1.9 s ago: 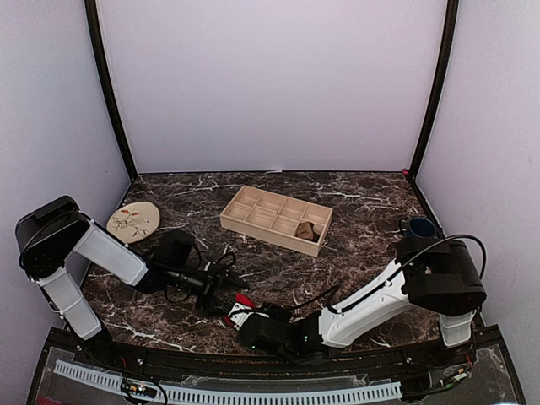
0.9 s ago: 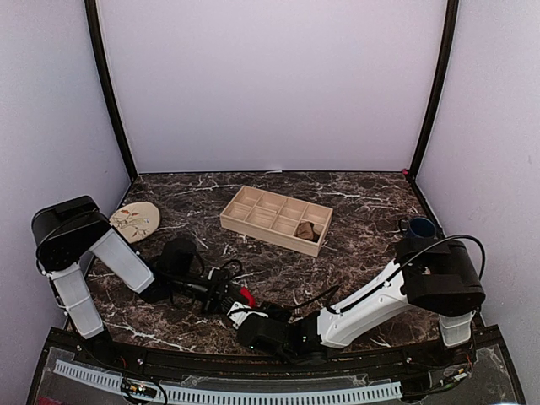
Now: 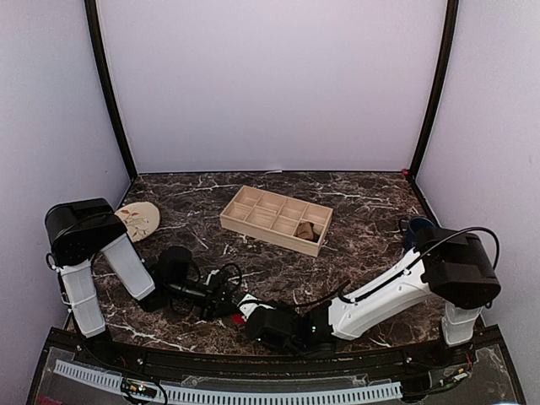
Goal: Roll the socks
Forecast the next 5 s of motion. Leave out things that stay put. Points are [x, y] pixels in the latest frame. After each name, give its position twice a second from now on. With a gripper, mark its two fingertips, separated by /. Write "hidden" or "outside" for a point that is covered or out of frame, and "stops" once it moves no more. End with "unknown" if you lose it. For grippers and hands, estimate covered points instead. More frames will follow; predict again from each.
red sock: [244, 311] [244, 312] [244, 313] [239, 316] [239, 316] [238, 316] [236, 315] [234, 306] [242, 302] [250, 297] [252, 294]
robot's left gripper: [244, 309]/[245, 308] [243, 312]/[244, 310] [238, 316]/[239, 314] [235, 319]/[236, 317] [234, 320]/[234, 318] [234, 319]/[234, 318] [234, 318]/[234, 316] [229, 313]/[230, 309] [231, 308]/[234, 300] [233, 295]/[241, 285] [223, 299]/[238, 274]
robot's right gripper: [253, 320]/[263, 308] [255, 315]/[269, 303] [250, 305]/[265, 298] [243, 315]/[258, 310] [238, 318]/[251, 315] [238, 327]/[246, 325] [239, 325]/[241, 324] [238, 316]/[240, 315] [251, 310]/[253, 309] [259, 305]/[261, 303] [264, 300]/[266, 298]

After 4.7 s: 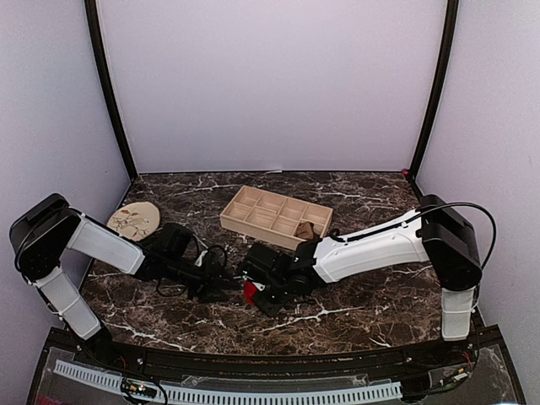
red sock: [252, 294] [252, 294] hidden hidden hidden hidden hidden hidden hidden hidden [244, 277]
robot's left gripper: [227, 297]/[237, 285] [226, 300]/[241, 273] [231, 298]/[244, 268] [231, 300]/[244, 270] [230, 303]/[243, 273] [233, 301]/[245, 269] [236, 296]/[245, 264] [236, 295]/[240, 275] [240, 288]/[240, 286] [243, 284]/[244, 281] [248, 277]/[248, 274]
robot's right gripper: [264, 301]/[265, 300] [261, 299]/[262, 297] [251, 309]/[252, 307] [246, 304]/[247, 302] [249, 293]/[249, 291] [243, 295]/[244, 293] [242, 295]/[243, 293] [244, 294]/[244, 292] [246, 291]/[247, 289] [247, 293]/[253, 282] [262, 288]/[273, 276]

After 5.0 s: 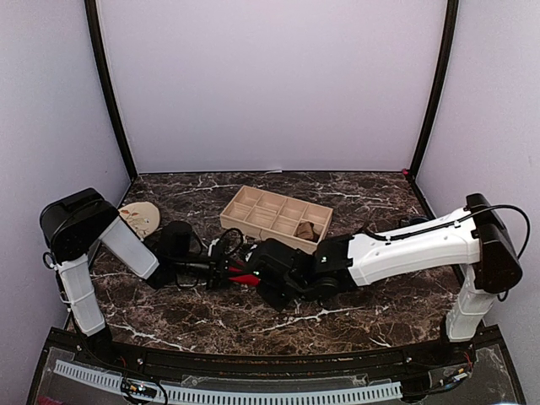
red sock: [244, 277] [254, 243] [263, 213] [269, 210] [276, 216] [280, 223] [281, 229] [283, 234] stops
wooden compartment tray: [277, 219] [277, 219] [277, 219] [277, 219] [277, 219] [277, 219] [277, 222] [277, 227] stops
brown rolled sock: [306, 231] [306, 231] [306, 231] [306, 231] [306, 231] [306, 231] [307, 234] [307, 240] [307, 243] stops
robot's left gripper: [248, 276]/[249, 273] [259, 234]/[260, 232] [266, 201]/[268, 200] [267, 209]/[269, 208] [279, 214]/[282, 213] [282, 224]/[285, 224] [283, 229]/[286, 230] [286, 243]/[289, 243] [288, 245]/[293, 245] [279, 241]/[294, 243] [272, 238]/[289, 240]
robot's right gripper: [263, 288]/[274, 276] [293, 260]/[307, 252] [319, 241]/[333, 236] [323, 235]/[337, 230] [318, 232]/[332, 227] [318, 229]/[332, 224] [318, 228]/[331, 222] [319, 228]/[332, 223] stops

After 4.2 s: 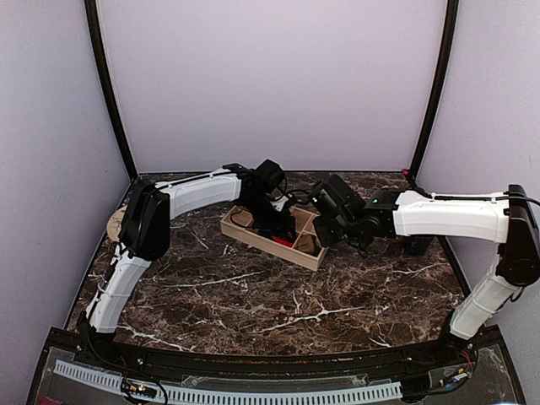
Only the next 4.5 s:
robot's left gripper: [281, 242]/[295, 243] [276, 240]/[292, 242] [270, 231]/[288, 233] [270, 215]/[283, 216] [279, 228]/[281, 228] [284, 236]/[285, 236] [283, 239]/[284, 239] [283, 240]/[285, 240] [279, 201]/[290, 203] [170, 184]/[202, 186]
robot's right gripper: [322, 227]/[335, 221] [322, 226]/[336, 220] [322, 225]/[335, 220] [318, 220]/[332, 215] [325, 225]/[338, 220] [332, 223]/[346, 219] [334, 221]/[347, 217] [336, 220]/[349, 215] [338, 216]/[352, 212] [359, 210]/[375, 211]

